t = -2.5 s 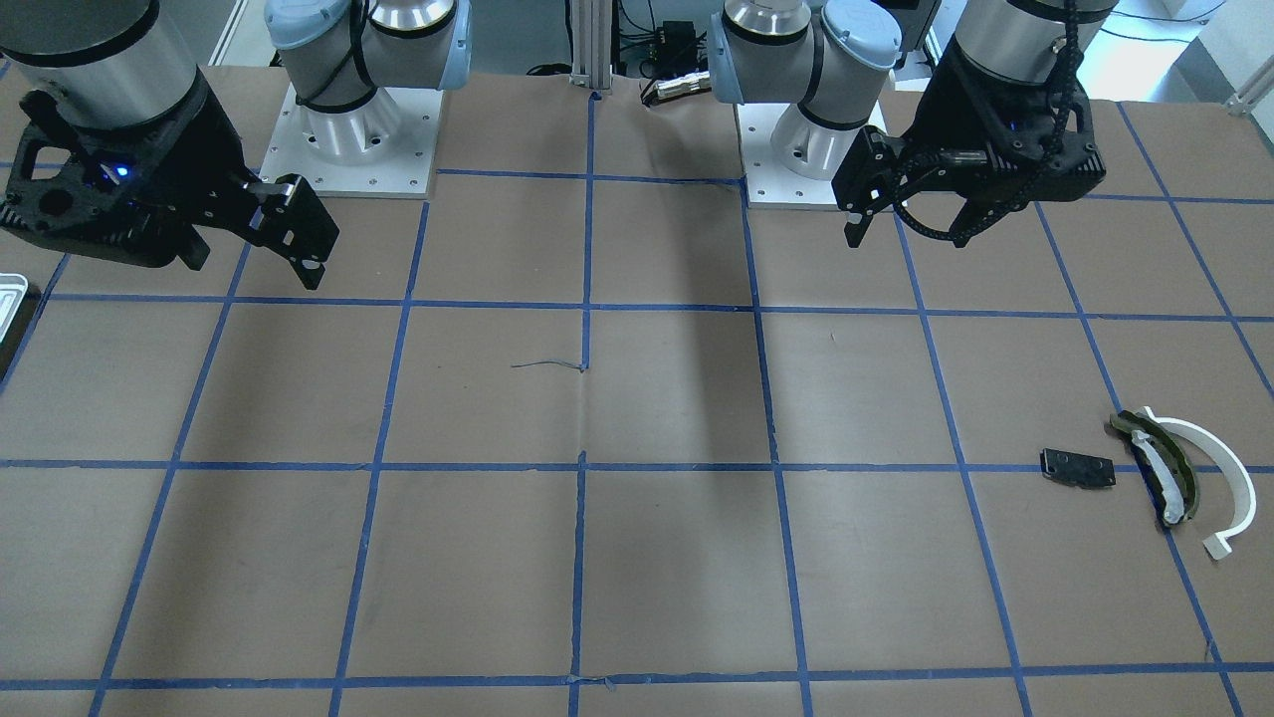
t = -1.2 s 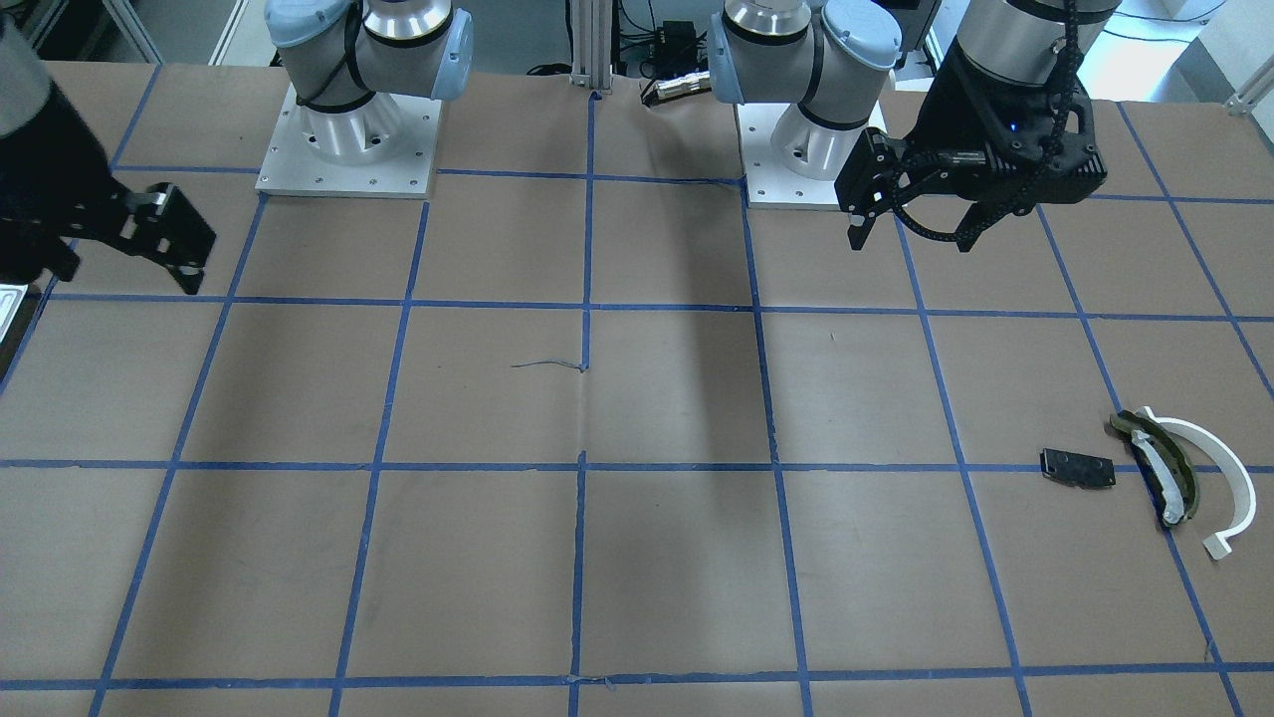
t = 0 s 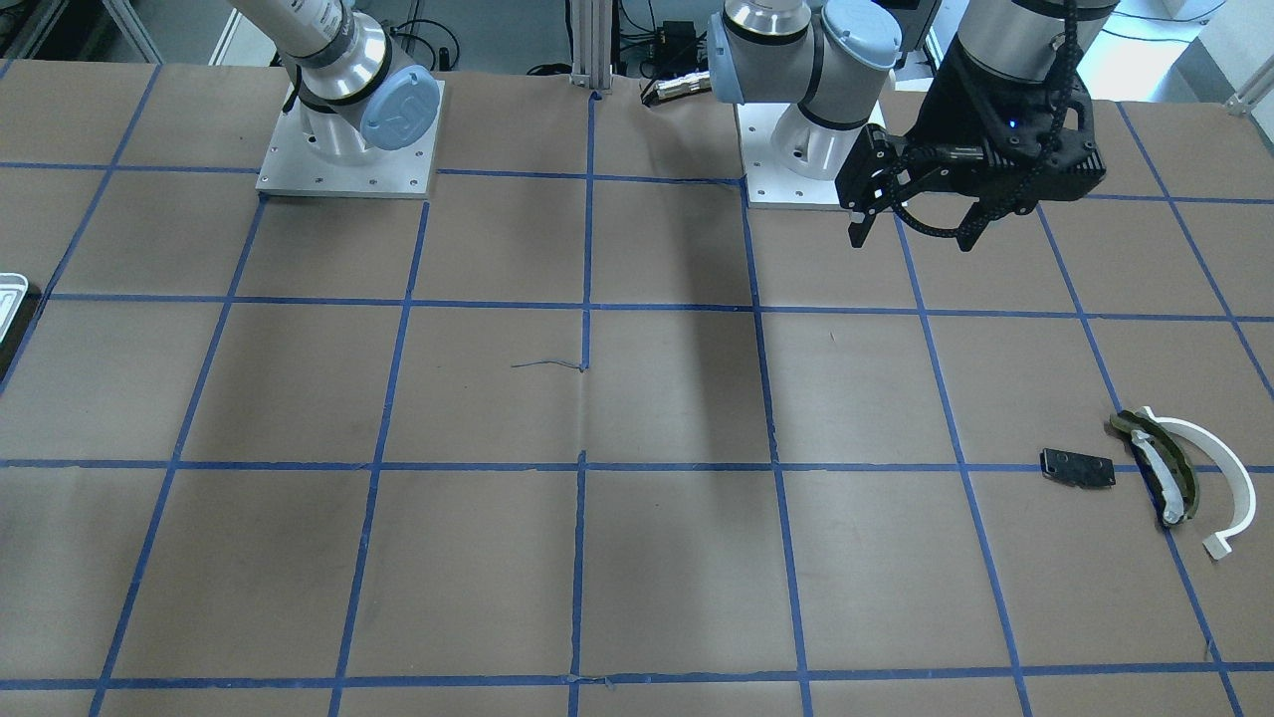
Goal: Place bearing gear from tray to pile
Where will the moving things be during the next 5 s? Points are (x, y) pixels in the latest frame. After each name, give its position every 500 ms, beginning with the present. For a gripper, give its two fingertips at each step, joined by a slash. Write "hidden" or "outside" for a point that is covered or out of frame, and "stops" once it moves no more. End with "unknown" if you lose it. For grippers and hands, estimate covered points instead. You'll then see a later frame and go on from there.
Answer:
robot's right gripper: outside outside outside outside outside outside outside outside (110, 231)/(85, 227) (339, 245)/(316, 239) (542, 305)/(521, 300)

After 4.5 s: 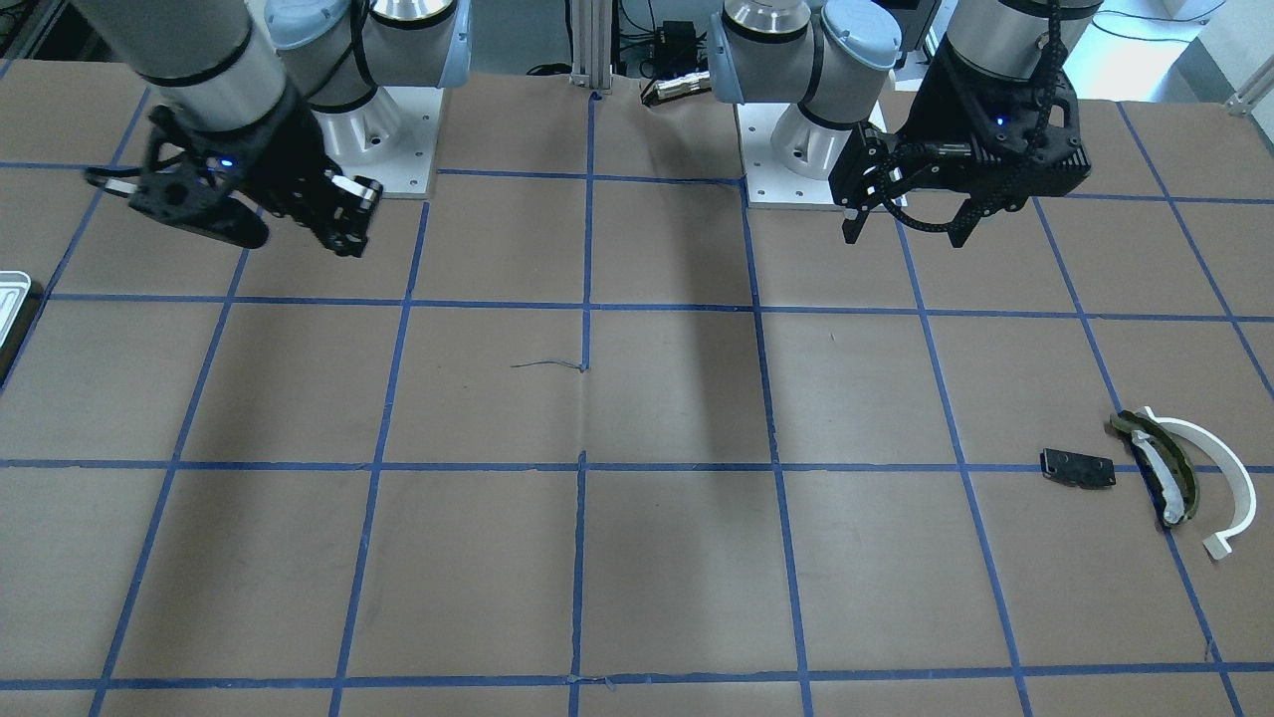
small black bearing gear: hidden hidden hidden (709, 514) (735, 522) (746, 526) (746, 526) (746, 526) hidden hidden hidden
robot's left gripper: (947, 243)/(851, 239) (948, 243)/(851, 239) (947, 243)/(851, 240) (943, 246)/(848, 243) (919, 268)/(824, 261) (930, 385)/(838, 384) (869, 500)/(789, 497) (813, 539)/(740, 525) (787, 539)/(722, 530) (759, 535)/(741, 532) (872, 532)/(852, 530)
robot's right gripper: (362, 248)/(339, 242) (554, 312)/(533, 307) (594, 343)/(552, 335) (470, 350)/(371, 333) (171, 309)/(44, 310) outside outside outside outside outside outside

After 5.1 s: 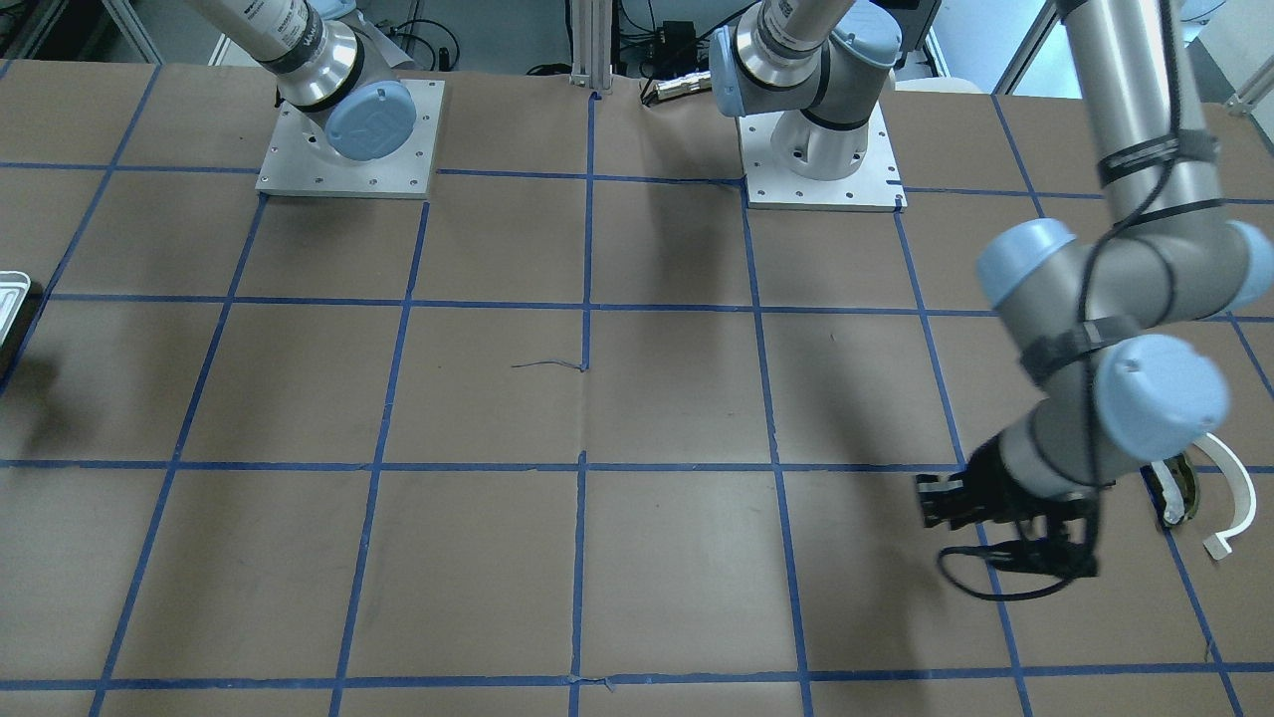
robot's left gripper: (930, 523)/(910, 521) (1109, 432)/(1092, 432) (1101, 412)/(1085, 412) (1085, 414)/(1065, 414) (1118, 418)/(1066, 416) (1110, 415)/(1051, 415) (1042, 421)/(983, 425) (939, 429)/(878, 438) (869, 416)/(808, 427) (797, 359)/(740, 375) (777, 354)/(732, 380)
robot's right gripper: outside outside outside (116, 227)/(101, 228) (298, 243)/(284, 243) (475, 290)/(463, 290) (588, 343)/(577, 343) (593, 353)/(535, 358) (433, 299)/(341, 295) (367, 260)/(266, 246) (374, 260)/(274, 247)

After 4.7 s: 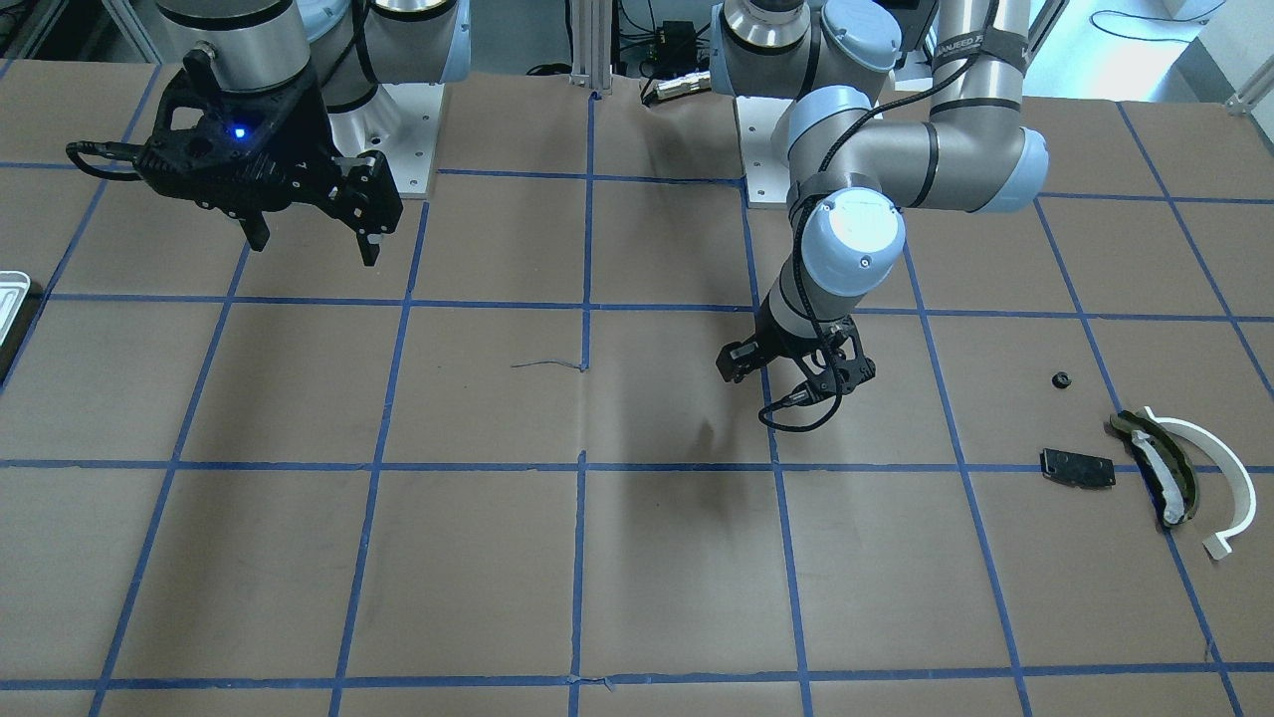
robot's left gripper: (787, 354)/(735, 376) (777, 348)/(734, 376) (766, 343)/(727, 369) (759, 353)/(728, 373) (759, 367)/(747, 374) (930, 347)/(913, 351) (1075, 338)/(1058, 338) (1066, 396)/(1050, 395) (1061, 405)/(1045, 404) (1084, 401)/(1048, 400) (1084, 383)/(1029, 382)

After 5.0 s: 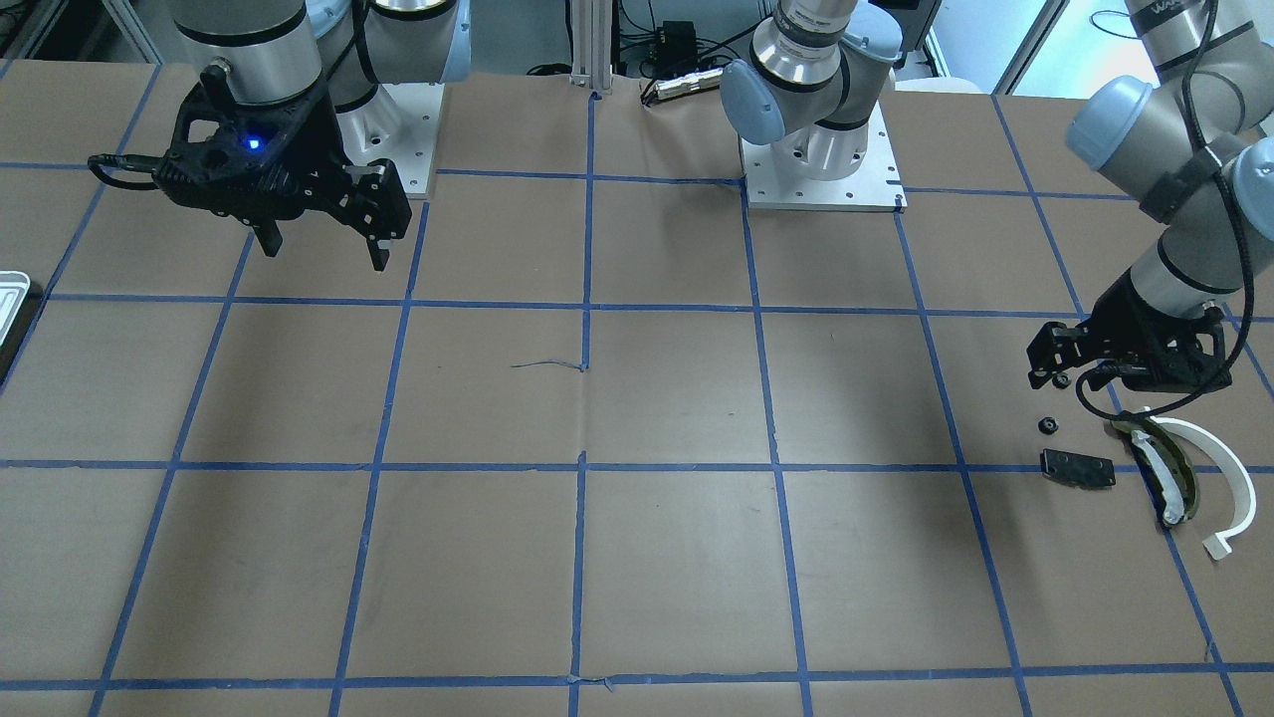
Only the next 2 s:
robot's left gripper: (1086, 386)/(1032, 384) (1015, 339)/(944, 341) (951, 249)/(855, 247) (904, 225)/(807, 217) (937, 232)/(838, 226)

